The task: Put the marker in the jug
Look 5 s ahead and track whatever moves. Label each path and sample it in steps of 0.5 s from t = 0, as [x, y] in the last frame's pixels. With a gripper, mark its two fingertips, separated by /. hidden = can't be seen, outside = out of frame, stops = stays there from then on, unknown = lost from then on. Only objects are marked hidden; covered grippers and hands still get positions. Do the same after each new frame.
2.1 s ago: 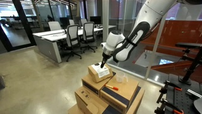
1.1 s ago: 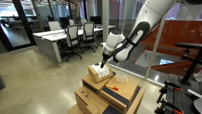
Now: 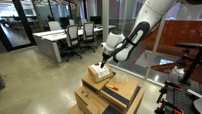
gripper: [104, 61]/[101, 67] [104, 61]/[101, 67] [104, 61]/[101, 67] [104, 61]/[101, 67] [104, 61]/[101, 67] [102, 56]/[99, 62] [103, 58]/[100, 64] [104, 57]/[101, 64] [106, 60]/[104, 67] [108, 63]/[108, 70] [108, 63]/[108, 70]

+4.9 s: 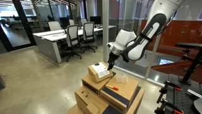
gripper: [108, 63]/[108, 70] [108, 65]/[109, 72] [109, 65]/[110, 71] [110, 67]/[111, 73] [110, 67]/[111, 73] [110, 69]/[112, 75] [110, 75]/[112, 81] [113, 73]/[114, 79] [114, 74]/[114, 81] stops

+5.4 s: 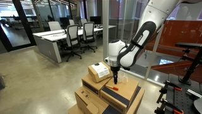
gripper: [115, 76]/[116, 83] [115, 78]/[116, 85] [114, 79]/[115, 87] [114, 79]/[114, 87] [116, 83]/[117, 91] [118, 86]/[120, 93] [120, 86]/[121, 93] [121, 85]/[121, 93] [122, 85]/[122, 93] stops

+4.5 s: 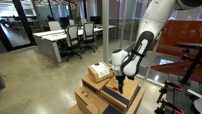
gripper: [122, 85]/[122, 93] [123, 84]/[121, 92] [120, 84]/[118, 91] [119, 84]/[117, 91] [117, 83]/[115, 91] [115, 83]/[113, 91] [114, 83]/[112, 90] [113, 83]/[110, 91] [112, 83]/[109, 91] [111, 85]/[109, 90] [111, 86]/[110, 87]

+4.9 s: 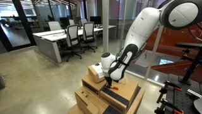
marker with orange cap: [112, 87] [112, 87] [111, 87] [110, 87] [110, 87] [109, 87] [105, 83] [103, 82] [103, 80] [104, 79] [105, 78]
gripper: [111, 86]/[110, 88] [110, 86]/[110, 87] [110, 86]/[110, 87] [109, 86]/[109, 87] [108, 86]/[107, 87] [107, 86]/[107, 87] [103, 82]/[103, 83] [102, 81]/[102, 82] [101, 79]/[101, 80] [102, 78]/[102, 80] [104, 78]/[104, 79]

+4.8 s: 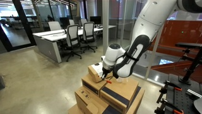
marker with orange cap: [105, 79] [106, 77] [107, 74] [109, 73] [111, 72] [113, 71] [115, 70] [116, 68] stops
gripper: [103, 78]/[103, 80] [105, 77]/[104, 78] [106, 73]/[105, 74] [107, 72]/[106, 73] [110, 70]/[109, 71] [111, 70]/[110, 71] [114, 68]/[113, 69] [115, 67]/[114, 68] [115, 65]/[114, 66] stops

